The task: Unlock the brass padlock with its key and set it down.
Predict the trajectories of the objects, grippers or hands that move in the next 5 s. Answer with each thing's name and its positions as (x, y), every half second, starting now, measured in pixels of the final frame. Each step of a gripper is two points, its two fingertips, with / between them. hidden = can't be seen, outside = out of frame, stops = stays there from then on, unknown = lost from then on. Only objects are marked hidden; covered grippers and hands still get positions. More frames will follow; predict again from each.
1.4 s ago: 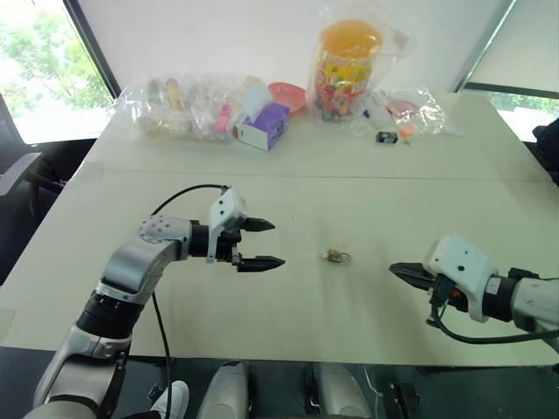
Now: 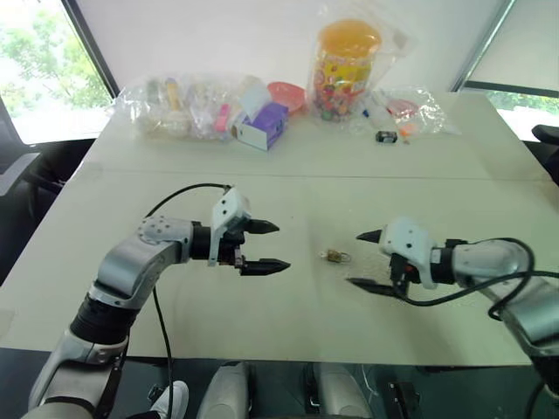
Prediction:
brass padlock: (338, 257) (338, 257) (332, 256) (325, 245) (320, 235) (323, 237) (326, 240) (324, 248) (319, 249) (318, 245) (317, 244)
small silver key: (324, 255) (324, 255) (318, 254) (310, 245) (304, 237) (307, 238) (310, 240) hidden hidden hidden hidden
left gripper: (279, 229)/(291, 264) (279, 234)/(291, 270) (279, 234)/(292, 270) (283, 225)/(296, 256) (287, 216)/(301, 242) (299, 226)/(307, 242) (311, 236)/(313, 243) (308, 234)/(315, 249) (304, 232)/(316, 253) (312, 237)/(319, 248) (315, 241)/(318, 246)
right gripper: (355, 237)/(346, 279) (341, 241)/(334, 275) (328, 247)/(327, 264) (320, 237)/(320, 252) (314, 226)/(314, 242) (316, 229)/(317, 244) (319, 231)/(320, 246) (315, 240)/(316, 254) (311, 241)/(313, 255) (311, 236)/(314, 252) (311, 228)/(314, 257)

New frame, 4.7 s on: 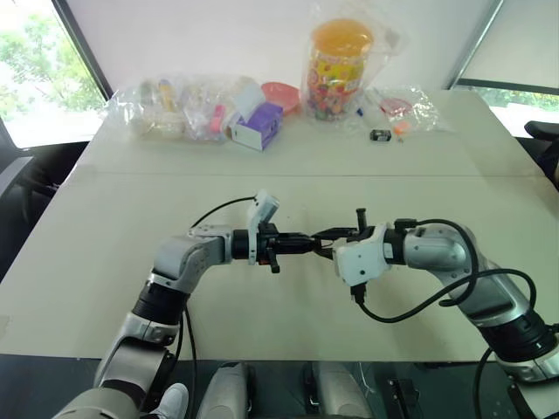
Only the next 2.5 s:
brass padlock: (319, 244) (316, 244) (315, 239) (316, 240) (318, 239) (326, 233)
left gripper: (318, 240)/(321, 245) (314, 242)/(317, 247) (312, 238)/(315, 243) (314, 237)/(317, 242) (316, 235)/(319, 240) (325, 228)/(328, 233)
right gripper: (311, 236)/(314, 251) (311, 223)/(314, 260) (321, 223)/(320, 228) (320, 229)/(318, 233) (327, 236)/(325, 240) (345, 251)/(343, 255)

